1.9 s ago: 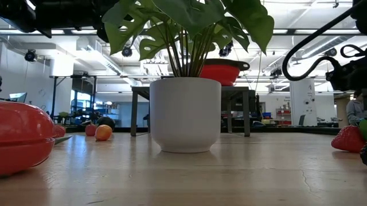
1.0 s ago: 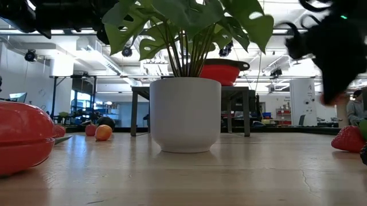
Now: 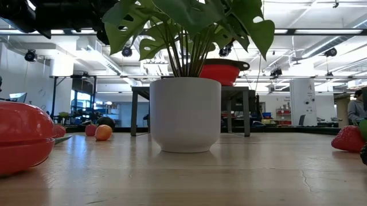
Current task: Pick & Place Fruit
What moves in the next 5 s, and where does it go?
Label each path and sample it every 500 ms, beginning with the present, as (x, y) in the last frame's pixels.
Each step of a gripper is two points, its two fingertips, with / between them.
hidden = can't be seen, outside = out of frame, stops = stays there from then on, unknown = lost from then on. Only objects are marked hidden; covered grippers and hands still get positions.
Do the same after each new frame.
robot's right gripper: (219, 41)/(223, 45) (209, 62)/(213, 65) (208, 76)/(212, 77) (210, 79)/(213, 80) (209, 79)/(215, 80) (203, 62)/(210, 65) (211, 32)/(216, 38) outside outside outside outside

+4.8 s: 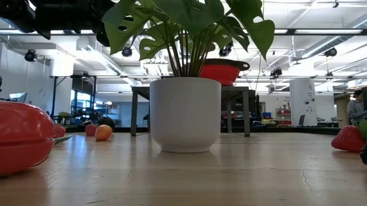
robot's right gripper: outside outside outside outside outside outside outside outside outside outside (325, 68)/(342, 69)

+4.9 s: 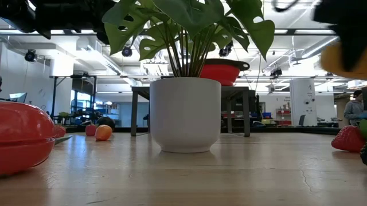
yellow-orange mango: (349, 61) (300, 55) (251, 49) (221, 46) hidden hidden hidden hidden hidden hidden hidden
robot's right gripper: (347, 71)/outside (262, 45)/(273, 51) (223, 31)/(231, 38) (209, 51)/(217, 55) (209, 71)/(217, 73) (211, 75)/(220, 76) (211, 70)/(220, 72) (214, 34)/(219, 39) (247, 6)/(247, 16) (313, 17)/(316, 27) (332, 64)/(338, 70)

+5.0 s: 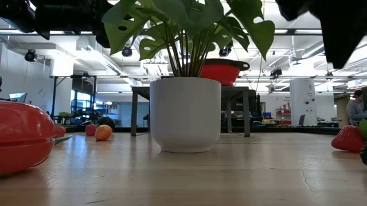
red strawberry with green leaves: (352, 138) (352, 138) (352, 138) (352, 138) (354, 138) (352, 120) (313, 84) hidden hidden hidden hidden
robot's right gripper: (332, 64)/(338, 70) (332, 93)/(341, 99) (341, 119)/(347, 122) (345, 138)/(350, 139) (353, 148)/(356, 147) (353, 135)/(355, 135) (304, 80)/(308, 87) (251, 53)/(254, 60) (221, 37)/(225, 41) (217, 60)/(222, 62) (215, 74)/(220, 75)

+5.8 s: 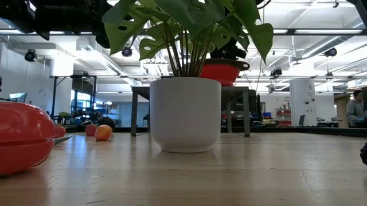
robot's right gripper: (212, 70)/(220, 72) (215, 44)/(221, 48) (236, 22)/(239, 29) outside/(286, 12) outside outside/(331, 32) (366, 50)/(329, 75) outside/(356, 145) outside outside outside

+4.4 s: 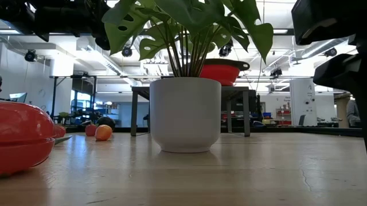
robot's right gripper: outside outside (333, 47)/(325, 52) (253, 38)/(253, 41) (234, 40)/(236, 42) (215, 54)/(218, 55) (214, 72)/(217, 73) (214, 74)/(217, 75) (214, 74)/(219, 76) (215, 60)/(222, 63) (233, 38)/(237, 42)

